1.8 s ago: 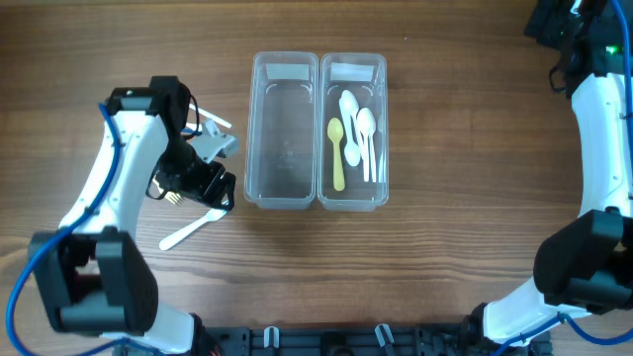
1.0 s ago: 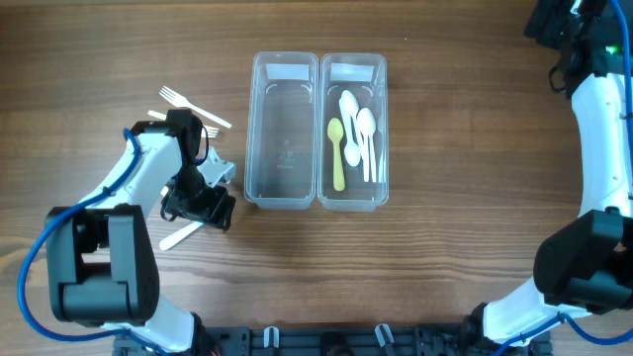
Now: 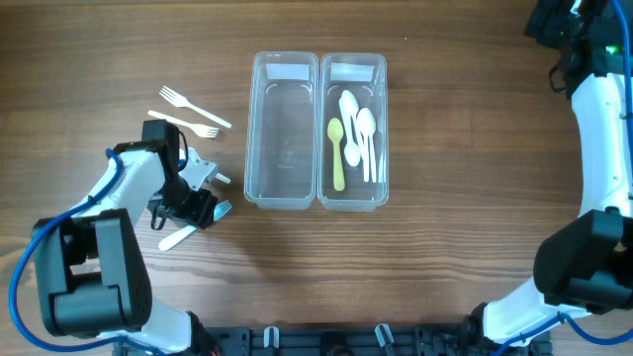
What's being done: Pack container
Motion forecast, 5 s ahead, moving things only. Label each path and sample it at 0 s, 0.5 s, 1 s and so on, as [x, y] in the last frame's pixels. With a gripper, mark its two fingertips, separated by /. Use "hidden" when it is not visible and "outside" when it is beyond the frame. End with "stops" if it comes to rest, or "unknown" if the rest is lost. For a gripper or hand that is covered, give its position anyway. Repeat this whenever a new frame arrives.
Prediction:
light blue plastic fork: [196, 225] [181, 172] [167, 118] [214, 93] [276, 108] [281, 113] stops
white plastic fork: [193, 161] [193, 161] [193, 161] [193, 161] [193, 161] [193, 161] [193, 161] [193, 161] [194, 163] [186, 120] [249, 121]
robot's left gripper: [185, 216]/[213, 225] [200, 225]/[211, 229] [198, 211]/[199, 212] [218, 57]/[219, 57] [268, 88]/[300, 88] [151, 128]/[191, 86] [183, 161]/[206, 133] [180, 168]/[199, 146] [194, 168]/[200, 161] [189, 142]/[190, 141] [256, 108]/[256, 108]

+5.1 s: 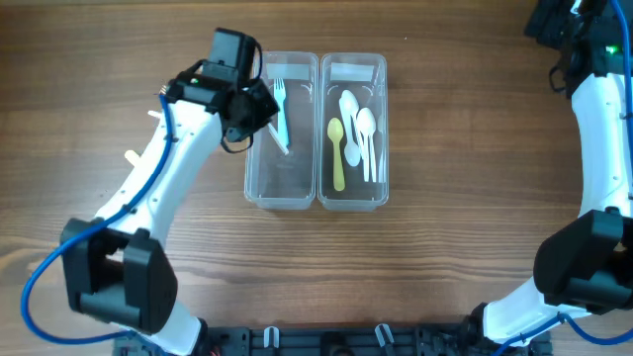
white plastic fork: [265, 124] [274, 129] [275, 147] [275, 147] [275, 147] [274, 148] stops
yellow plastic fork: [154, 177] [154, 177] [154, 177] [153, 176] [155, 176] [186, 168] [236, 154] [287, 141] [307, 135] stops
robot's left gripper: [264, 114]/[265, 114] [275, 121]/[279, 121] [173, 154]/[215, 128] [134, 190]/[162, 157] [152, 189]/[169, 167] [148, 147]/[148, 147] [281, 109]/[281, 109] [203, 56]/[233, 48] [183, 120]/[197, 95] [182, 138]/[193, 116] [184, 142]/[196, 121]

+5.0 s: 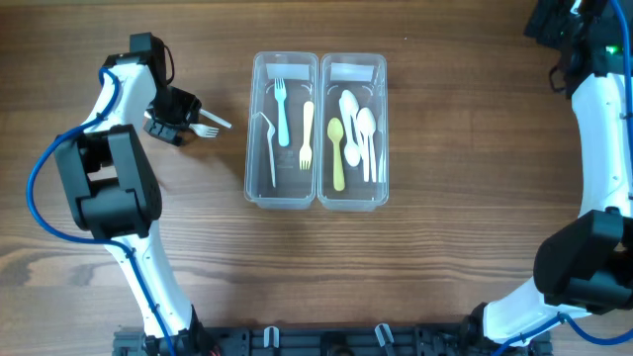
white plastic fork: [184, 124] [182, 132] [248, 101] [265, 112] [282, 123] [296, 133] stops
white plastic fork: [196, 108] [196, 108] [196, 108] [196, 108] [196, 108] [196, 109] [199, 114] [243, 63] [285, 126] stops
robot's left gripper: [184, 142]/[196, 121] [188, 135]/[188, 134] [261, 100]/[261, 100] [264, 98]/[291, 99] [171, 82]/[193, 57] [190, 117]/[204, 94] [199, 113]/[200, 113] [247, 48]/[247, 48] [280, 91]/[283, 92] [193, 55]/[244, 55] [117, 52]/[170, 41]

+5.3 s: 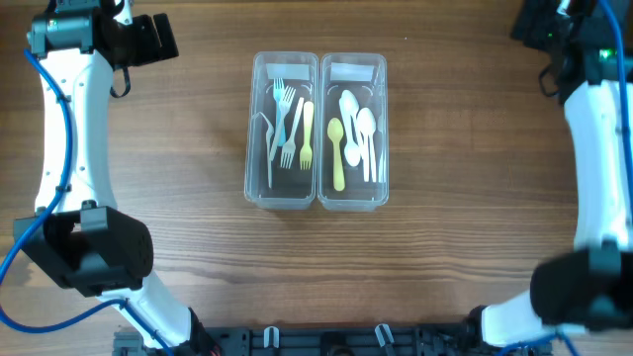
robot's left gripper: [117, 53]/[170, 41] [117, 52]/[170, 41] [117, 53]/[170, 41] [117, 52]/[170, 41] [117, 53]/[170, 41] [117, 53]/[170, 41] [116, 53]/[170, 41] [77, 45]/[162, 44] [124, 172]/[192, 175] [161, 186]/[213, 185] [175, 194]/[223, 193]
robot's right gripper: [531, 4]/[590, 18] [554, 89]/outside [477, 149]/[534, 153] [467, 168]/[522, 169] [469, 175]/[523, 177] [462, 180]/[518, 181] stops

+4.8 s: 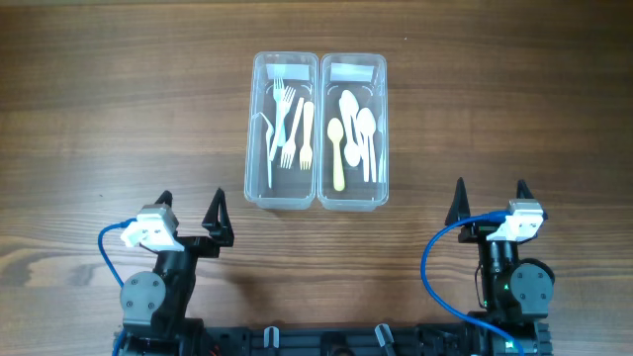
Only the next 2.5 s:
robot's left gripper: [169, 192]/[219, 191] [170, 195]/[219, 192] [153, 197]/[203, 190] stops

